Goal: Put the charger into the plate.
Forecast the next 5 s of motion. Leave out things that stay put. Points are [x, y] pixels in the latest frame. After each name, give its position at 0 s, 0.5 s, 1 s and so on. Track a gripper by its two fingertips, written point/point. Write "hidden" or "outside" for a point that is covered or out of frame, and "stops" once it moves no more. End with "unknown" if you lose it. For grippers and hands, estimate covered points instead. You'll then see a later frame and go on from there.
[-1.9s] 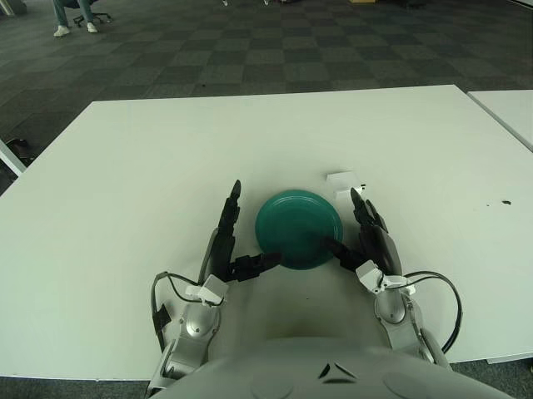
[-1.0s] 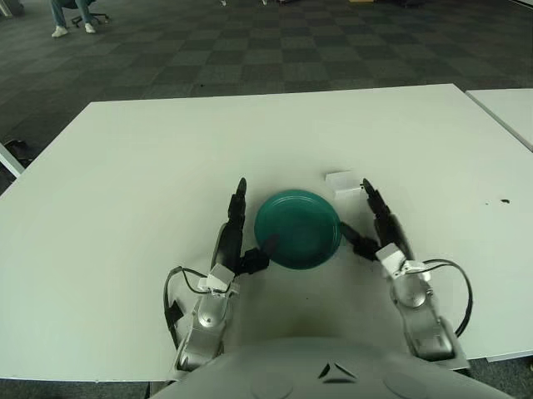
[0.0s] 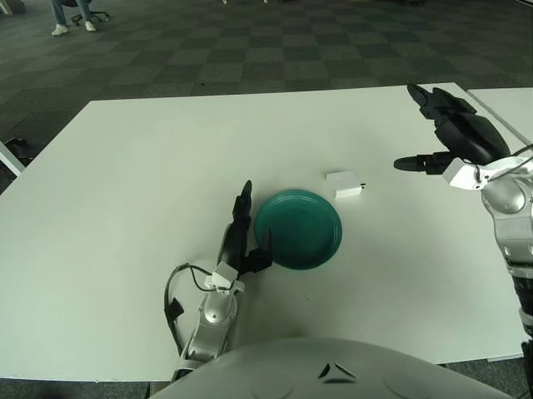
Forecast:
left gripper: [269, 229]/[249, 180] [269, 228]/[246, 176] [269, 225]/[246, 174] [263, 221]/[239, 171] [262, 220]/[237, 170] [262, 222]/[236, 175] [266, 224]/[239, 176] stops
right gripper: [394, 165]/[408, 85] [374, 170]/[368, 102] [367, 175]/[353, 115] [362, 185]/[344, 130] [361, 194]/[335, 144] [364, 200]/[332, 155] [365, 208]/[330, 167] [366, 204]/[326, 165] [355, 199]/[320, 165] [346, 197]/[315, 164] [336, 196]/[313, 160]

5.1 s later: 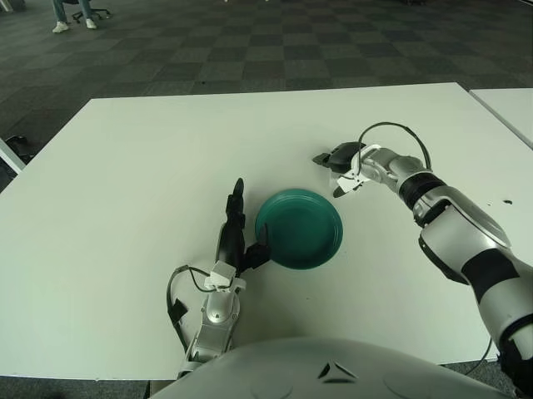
white charger: [346, 180] [341, 174] [348, 173] [352, 173] [354, 173] [353, 167] [351, 153] [338, 161] [319, 175] [304, 196] [288, 227]
left gripper: [266, 223]/[240, 178] [257, 222]/[233, 180] [253, 222]/[230, 182] [251, 221]/[228, 181] stops
right gripper: [334, 196]/[312, 160] [326, 188]/[321, 157] [326, 187]/[328, 161] [328, 187]/[332, 162] [330, 186]/[334, 162] [334, 182]/[332, 156] [339, 171]/[330, 140] [333, 181]/[315, 149] [320, 197]/[295, 164] [309, 220]/[279, 188] [299, 252]/[262, 220]

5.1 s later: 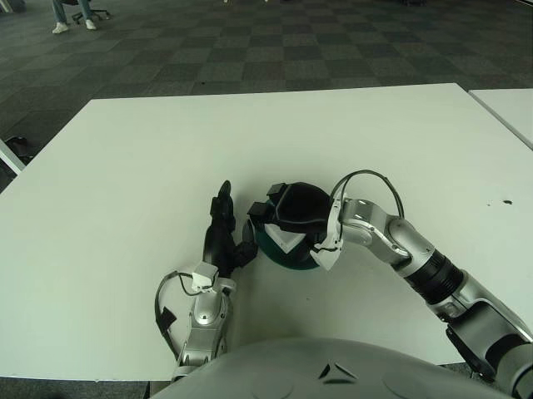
white charger: [285, 234] [295, 229] [298, 218] [300, 216] stops
left gripper: [249, 219]/[227, 180] [253, 217]/[230, 176] [252, 218]/[229, 176] [250, 218]/[228, 176] [248, 218]/[227, 176] [246, 218]/[226, 175] [243, 218]/[226, 177] stops
right gripper: [297, 259]/[259, 226] [306, 254]/[272, 221] [303, 245]/[275, 215] [300, 242]/[271, 206] [297, 239]/[264, 198] [294, 237]/[258, 189] [326, 210]/[305, 166] [358, 182]/[353, 143] [379, 185]/[374, 151] [386, 196]/[380, 166] [363, 200]/[363, 172]

